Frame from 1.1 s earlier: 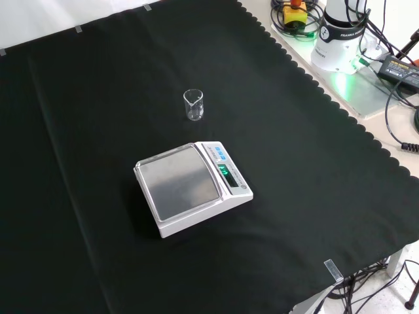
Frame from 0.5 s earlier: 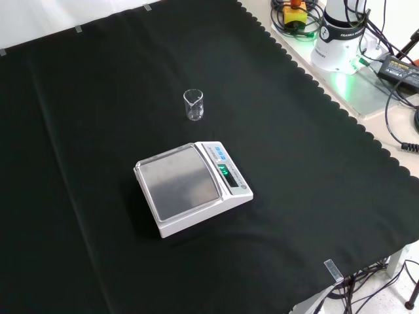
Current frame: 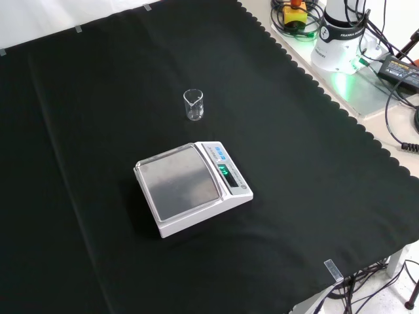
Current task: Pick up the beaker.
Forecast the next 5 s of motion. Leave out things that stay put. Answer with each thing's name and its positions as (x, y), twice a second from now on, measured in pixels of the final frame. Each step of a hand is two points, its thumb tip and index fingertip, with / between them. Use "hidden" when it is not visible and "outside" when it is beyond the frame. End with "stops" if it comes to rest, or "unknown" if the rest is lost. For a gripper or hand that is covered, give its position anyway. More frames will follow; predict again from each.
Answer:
five-fingered robot hand: outside outside outside (209, 29)/(164, 14) (210, 57)/(166, 44) (216, 75)/(171, 66) (215, 83)/(172, 74) (215, 91)/(175, 84) (216, 105)/(177, 99) (216, 114)/(180, 108) (214, 114)/(187, 108)

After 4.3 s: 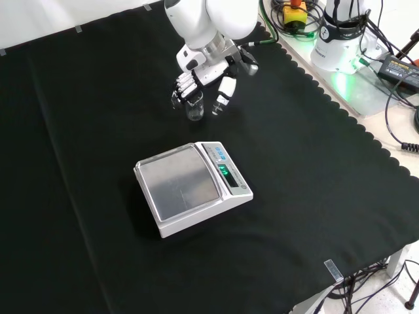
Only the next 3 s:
clear glass beaker: (194, 105) (198, 104) (203, 103) (206, 100) (203, 85) (203, 64) (205, 44)
five-fingered robot hand: (216, 114)/(177, 108) (215, 114)/(184, 108) (214, 114)/(191, 108) (212, 111)/(195, 105) (211, 97)/(191, 89) (212, 74)/(190, 65) (216, 54)/(191, 45)

